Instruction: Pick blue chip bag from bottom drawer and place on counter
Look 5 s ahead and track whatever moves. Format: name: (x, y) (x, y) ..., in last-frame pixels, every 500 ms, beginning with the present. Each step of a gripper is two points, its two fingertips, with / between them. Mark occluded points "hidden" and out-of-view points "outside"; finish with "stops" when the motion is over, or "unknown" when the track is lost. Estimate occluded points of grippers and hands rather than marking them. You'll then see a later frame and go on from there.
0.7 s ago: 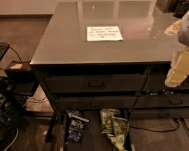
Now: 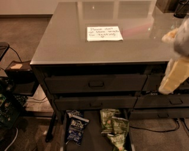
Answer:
robot gripper: (162, 40)/(162, 92) (148, 64)/(144, 110) (135, 79)/(130, 119) (127, 85)/(121, 122) (126, 92)/(121, 130) (118, 100)/(114, 134) (111, 105)/(107, 137) (106, 107)/(102, 138) (103, 111)/(100, 142) (98, 117)/(94, 147) (89, 121)/(85, 150)

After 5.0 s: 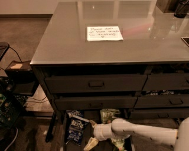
robot gripper: (89, 121)/(85, 150) (87, 120)/(82, 149) (85, 120)/(81, 148) (85, 119)/(81, 146) (85, 119)/(80, 145) (85, 117)/(80, 142) (85, 116)/(80, 139) (85, 116)/(80, 137) (84, 118)/(80, 133) (83, 120)/(80, 131) (83, 121)/(80, 129)

